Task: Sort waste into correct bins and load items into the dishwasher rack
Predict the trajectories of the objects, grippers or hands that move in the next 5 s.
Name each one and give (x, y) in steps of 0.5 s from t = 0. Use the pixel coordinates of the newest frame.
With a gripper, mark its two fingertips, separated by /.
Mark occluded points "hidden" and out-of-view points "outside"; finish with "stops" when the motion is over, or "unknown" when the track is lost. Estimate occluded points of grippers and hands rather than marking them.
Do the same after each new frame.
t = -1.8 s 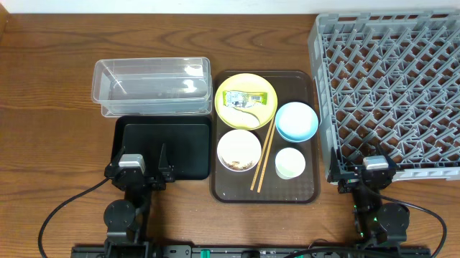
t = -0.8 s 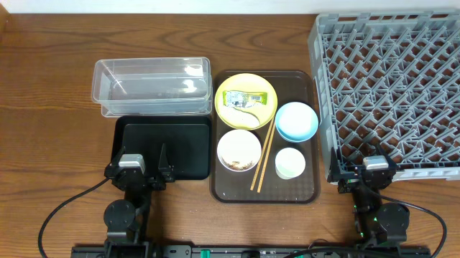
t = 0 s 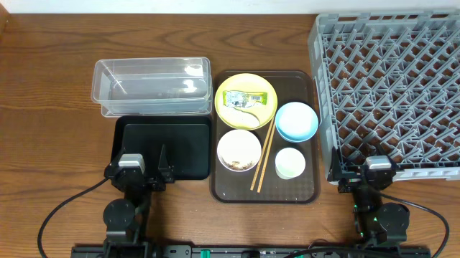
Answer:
green snack wrapper: (245, 99) (245, 99) (245, 99) (245, 99) (245, 100) (246, 101) (246, 99) (214, 72) (171, 84) (162, 88) (162, 88)
left gripper: (122, 148)/(164, 145) (121, 137)/(165, 135) (129, 110)/(172, 107) (182, 92)/(216, 102) (220, 92)/(246, 109) (230, 94)/(252, 109) (241, 97)/(250, 104) (208, 76)/(215, 79) (157, 76)/(187, 77) (197, 90)/(226, 101) (226, 110)/(249, 122)
right gripper: (334, 148)/(379, 145) (340, 141)/(383, 139) (340, 133)/(384, 132) stops

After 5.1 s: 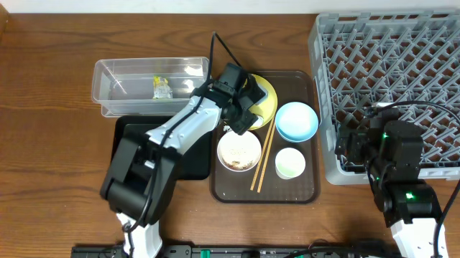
green snack wrapper: (162, 88) (162, 88) (157, 90) (152, 91) (141, 91) stops
twisted white napkin: (244, 123) (241, 122) (210, 110) (178, 99) hidden (167, 90) stops
pinkish white bowl: (239, 150) (236, 156) (236, 156) (236, 156) (236, 156) (236, 156) (236, 157) (230, 151) (222, 144) (209, 142) (192, 143)
leftover rice: (239, 157) (236, 163) (236, 163) (236, 163) (236, 163) (236, 163) (236, 163) (229, 158) (222, 151) (205, 152) (183, 158)
left gripper: (230, 115)/(252, 126) (238, 118)/(244, 122) (203, 103)/(216, 105) (169, 88)/(187, 89) (176, 98)/(204, 107) (224, 130)/(250, 141) (247, 149)/(265, 158) (244, 149)/(257, 156) (237, 145)/(245, 149) (219, 140)/(225, 144) (195, 134)/(198, 138)

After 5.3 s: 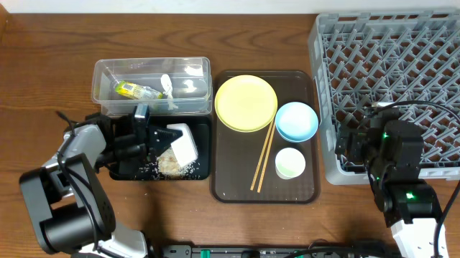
pinkish white bowl: (183, 144) (178, 146) (175, 138) (176, 141) (179, 141) (207, 113) (235, 95) (248, 95) (256, 96) stops
left gripper: (180, 131)/(182, 135) (170, 128)/(171, 133) (168, 123)/(170, 127) (168, 123)/(169, 128) (173, 124)/(174, 129) (210, 115)/(213, 119) (240, 110)/(245, 113) (243, 114)/(256, 118) (236, 119)/(260, 126) (256, 147)/(271, 152) (267, 154)/(274, 158)
right gripper: (339, 130)/(382, 129) (339, 130)/(382, 129) (339, 130)/(382, 129) (339, 130)/(382, 129) (339, 130)/(382, 129) (339, 130)/(382, 129) (339, 130)/(382, 129) (339, 130)/(382, 129) (339, 130)/(382, 129) (339, 130)/(382, 129) (329, 130)/(367, 124)

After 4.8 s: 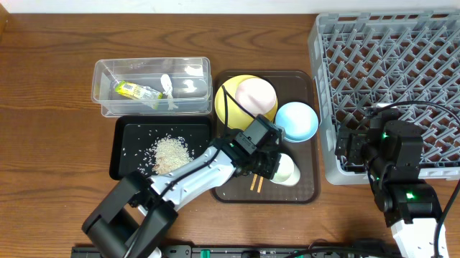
white cup: (284, 170) (280, 146) (276, 121) (277, 115) (277, 115) (277, 110) (335, 103) (374, 110) (389, 133) stops
left gripper: (269, 164)/(277, 167) (265, 139)/(269, 145) (261, 114)/(260, 123) (263, 107)/(260, 117) (262, 108)/(259, 118) (250, 105)/(254, 125) (186, 111)/(199, 128) (152, 115)/(170, 129) stops
right gripper: (339, 130)/(382, 129) (314, 130)/(344, 118) (290, 129)/(306, 106) (275, 133)/(287, 103) (275, 129)/(287, 104) (275, 120)/(287, 100) (331, 114)/(342, 96) (367, 118)/(379, 102) (379, 133)/(397, 120) (377, 134)/(395, 122) (381, 132)/(398, 120)

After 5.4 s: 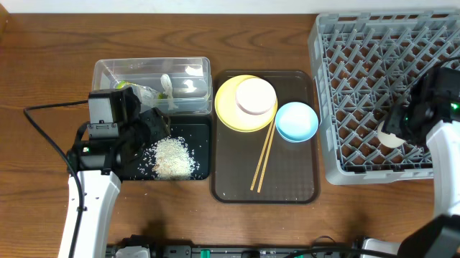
light blue bowl: (296, 122) (296, 122) (296, 122) (296, 122) (294, 124) (290, 129) (301, 108) (341, 35) (377, 6) (366, 22) (363, 26)
right gripper: (384, 130)/(401, 118) (370, 131)/(391, 119) (340, 117)/(351, 96) (310, 112)/(321, 92) (295, 119)/(310, 112) (296, 124)/(305, 120) (311, 106)/(318, 103) (348, 43)/(355, 40) (377, 11)/(384, 11) (366, 27)/(373, 28) (363, 31)/(370, 32)

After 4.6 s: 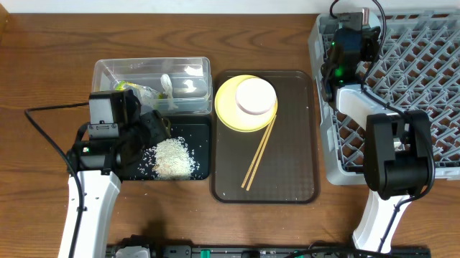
pinkish white bowl: (256, 96) (256, 96) (256, 96) (256, 96) (259, 93) (265, 87) (275, 80) (303, 66) (344, 44) (417, 7) (413, 19)
light blue bowl: (364, 25) (363, 26) (351, 36) hidden hidden hidden (342, 50) hidden hidden (342, 50) (342, 50)
yellow plate: (246, 103) (246, 103) (246, 103) (246, 103) (249, 102) (253, 100) (260, 99) (271, 101) (281, 102) stops
pair of wooden chopsticks: (259, 153) (259, 153) (259, 153) (259, 153) (259, 153) (259, 153) (260, 153) (265, 157) (270, 161) stops
left gripper: (152, 118)/(170, 132) (152, 118)/(170, 132) (152, 118)/(170, 132) (151, 120)/(169, 134) (150, 121)/(167, 136) (148, 123)/(165, 139) stops
right gripper: (364, 30)/(371, 32) (363, 31)/(370, 32) (349, 41)/(359, 42) (321, 67)/(335, 53) (303, 80)/(315, 64) (290, 84)/(299, 75) (285, 85)/(291, 81) (314, 72)/(320, 69) (353, 54)/(359, 51) (420, 12)/(427, 12) (410, 27)/(417, 28)

